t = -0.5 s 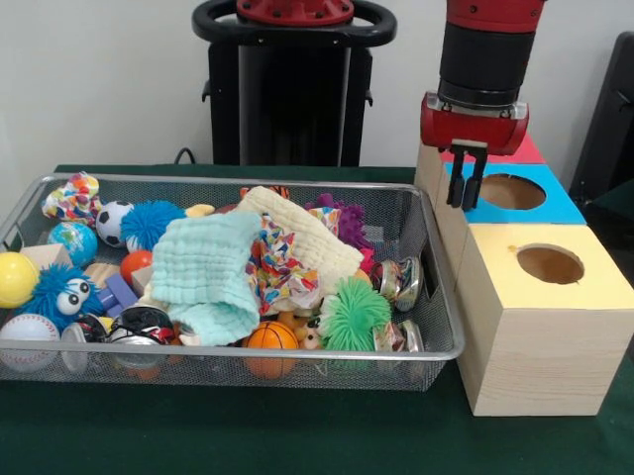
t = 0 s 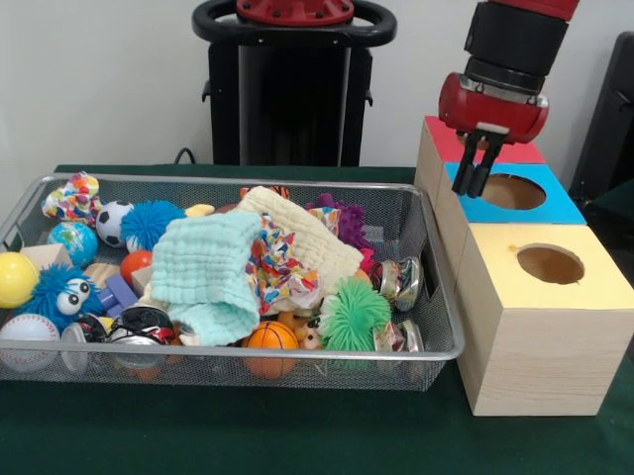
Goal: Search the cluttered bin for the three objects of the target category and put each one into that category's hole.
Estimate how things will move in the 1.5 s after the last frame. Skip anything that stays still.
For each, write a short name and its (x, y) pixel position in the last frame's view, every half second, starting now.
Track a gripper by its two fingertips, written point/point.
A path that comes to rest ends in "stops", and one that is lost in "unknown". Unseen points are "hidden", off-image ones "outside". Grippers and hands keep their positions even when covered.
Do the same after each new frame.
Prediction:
gripper: (460, 194)/(460, 194) (411, 192)/(411, 192) (297, 180)/(297, 180) (312, 180)/(273, 166)

